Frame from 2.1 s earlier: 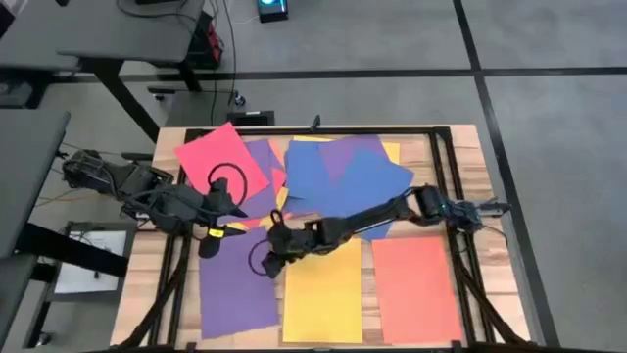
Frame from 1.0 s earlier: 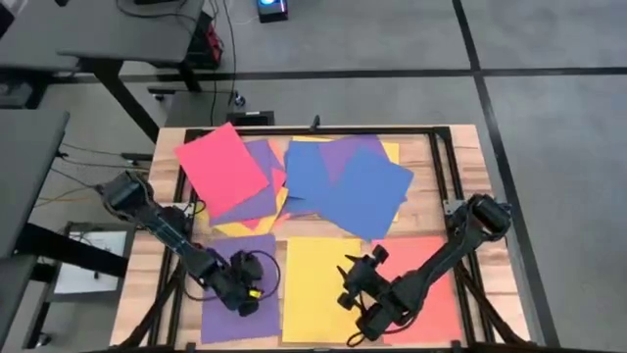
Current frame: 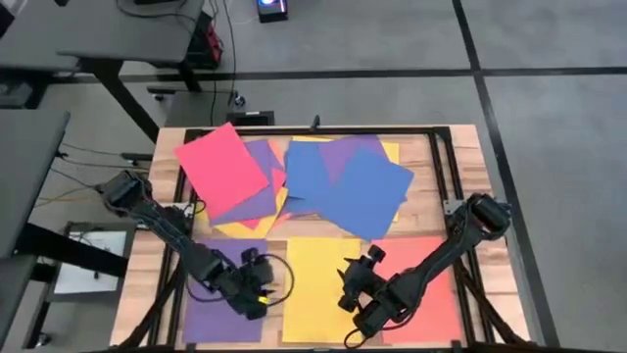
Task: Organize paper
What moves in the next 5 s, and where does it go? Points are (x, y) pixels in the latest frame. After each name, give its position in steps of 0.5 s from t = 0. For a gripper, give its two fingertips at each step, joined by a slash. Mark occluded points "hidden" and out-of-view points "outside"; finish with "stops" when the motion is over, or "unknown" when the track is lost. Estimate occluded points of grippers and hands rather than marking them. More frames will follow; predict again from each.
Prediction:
purple paper sheet: (357, 173) (357, 173) (357, 173) (356, 173) (355, 173) (353, 167) (351, 161) (349, 149) (346, 134) (337, 139) (334, 153)
left gripper: (274, 302)/(275, 291) (285, 280)/(290, 274) (294, 245)/(296, 237) (298, 232)/(299, 226) (302, 220)/(302, 214) (305, 218)/(305, 213) (309, 217)/(309, 212) (307, 196)/(305, 188) (301, 161)/(297, 147) (297, 153)/(295, 133) (306, 162)/(297, 140)
right gripper: (337, 270)/(344, 258) (331, 263)/(335, 257) (338, 208)/(335, 194) (354, 176)/(353, 161) (370, 143)/(370, 128) (373, 142)/(372, 132) (375, 141)/(374, 135) (376, 136)/(376, 132) (375, 129)/(376, 126) (373, 135)/(374, 131) (371, 137)/(372, 134)

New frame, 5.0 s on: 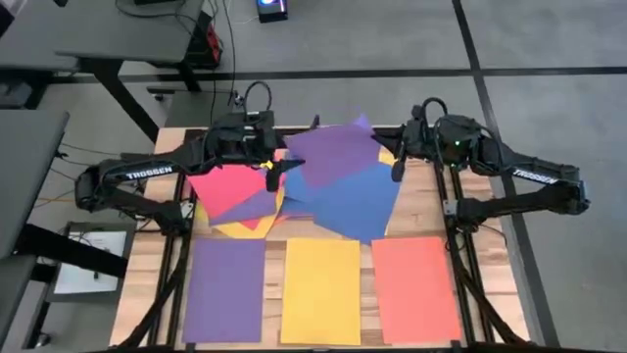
purple paper sheet: (334, 153) (322, 159) (328, 162) (310, 174) (297, 186) (300, 198) (299, 199) (299, 199) (300, 201) (304, 205) (309, 210)
left gripper: (306, 162)/(297, 140) (311, 163)/(298, 143) (295, 162)/(293, 159) (289, 166)/(288, 163) (284, 171)/(283, 168) (282, 183)/(282, 178) (285, 188)/(285, 182) (274, 176)/(275, 164) (277, 186)/(278, 170) (285, 197)/(285, 176) (291, 204)/(290, 179)
right gripper: (371, 137)/(372, 134) (358, 149)/(360, 146) (366, 150)/(368, 142) (366, 156)/(369, 145) (366, 162)/(370, 150) (363, 174)/(367, 163) (360, 196)/(363, 186) (361, 205)/(363, 195) stops

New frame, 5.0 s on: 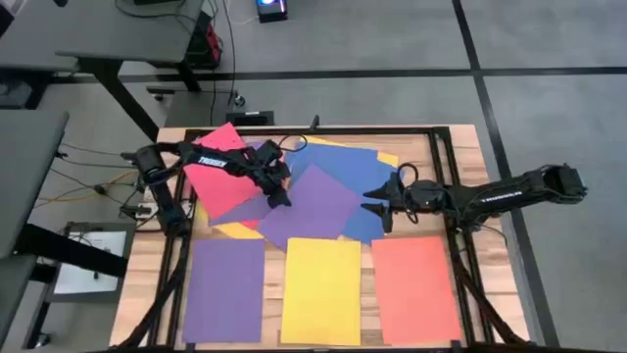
purple paper sheet: (309, 210) (306, 205) (290, 201) (292, 210) (294, 218) (300, 219) (302, 220) (301, 220) (300, 221) (290, 211) (281, 201)
left gripper: (291, 204)/(290, 179) (287, 186)/(289, 178) (279, 177)/(280, 173) (280, 194)/(282, 188) (283, 209)/(285, 202) (293, 215)/(294, 209) (297, 217)/(298, 212) (297, 217)/(298, 212) (298, 218)/(299, 213) (279, 191)/(279, 187) (259, 165)/(259, 161)
right gripper: (361, 205)/(362, 194) (361, 205)/(362, 194) (361, 205)/(362, 194) (357, 199)/(361, 189) (353, 195)/(356, 185) (343, 199)/(341, 186) (336, 203)/(333, 191) (332, 208)/(331, 198) (327, 214)/(328, 206) (315, 208)/(316, 202) (303, 202)/(304, 198)

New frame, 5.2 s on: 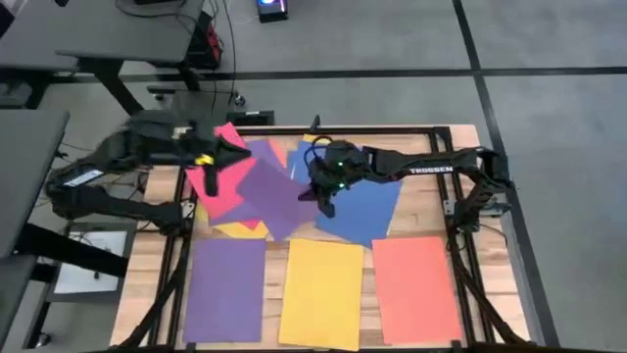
purple paper sheet: (277, 197) (275, 241) (248, 281) (225, 290) (227, 288) (228, 298) stops
left gripper: (252, 154)/(251, 151) (228, 149)/(227, 146) (229, 158)/(228, 155) (228, 161)/(227, 158) (233, 163)/(232, 160) (236, 164)/(235, 161) (238, 165)/(237, 162) (238, 165)/(237, 162) (239, 164)/(238, 161) (237, 200)/(237, 197) (235, 237)/(237, 233)
right gripper: (298, 199)/(299, 196) (276, 240)/(275, 237) (259, 265)/(257, 262) (249, 251)/(247, 248) (249, 250)/(247, 247) (249, 266)/(247, 263) (247, 268)/(245, 265) (248, 253)/(246, 250) (264, 244)/(255, 241) (273, 252)/(266, 249) (282, 260)/(277, 256)

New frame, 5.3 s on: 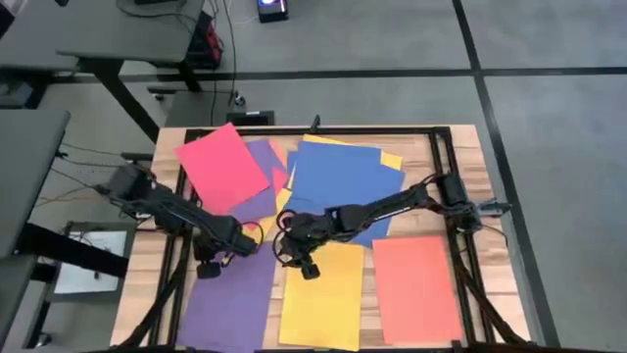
purple paper sheet: (227, 296) (227, 296) (228, 296) (234, 296) (239, 295) stops
left gripper: (233, 259)/(236, 255) (226, 265)/(229, 261) (225, 270)/(228, 266) (231, 271)/(234, 267) (235, 272)/(238, 268) (231, 276)/(234, 271) (227, 279)/(229, 273) stops
right gripper: (288, 265)/(283, 261) (287, 289)/(283, 285) (282, 285)/(279, 281) (281, 277)/(279, 273) (282, 273)/(280, 268) (284, 275)/(282, 270) (285, 276)/(283, 271) (283, 280)/(281, 276) (278, 280)/(276, 276) (273, 282)/(271, 278) (273, 288)/(271, 284)

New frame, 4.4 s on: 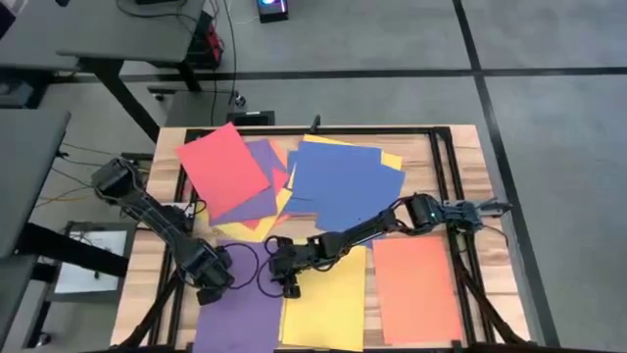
left gripper: (227, 281)/(229, 276) (227, 281)/(229, 276) (227, 281)/(229, 276) (227, 281)/(229, 276) (227, 281)/(229, 276) (236, 278)/(236, 274) (242, 294)/(242, 289) (242, 332)/(243, 327) (245, 350)/(246, 346) stops
right gripper: (273, 280)/(271, 277) (271, 288)/(269, 284) (280, 286)/(278, 281) (278, 286)/(276, 281) (274, 288)/(272, 283) (279, 283)/(277, 278) (282, 275)/(280, 270) (278, 251)/(276, 246) (276, 241)/(274, 236) stops

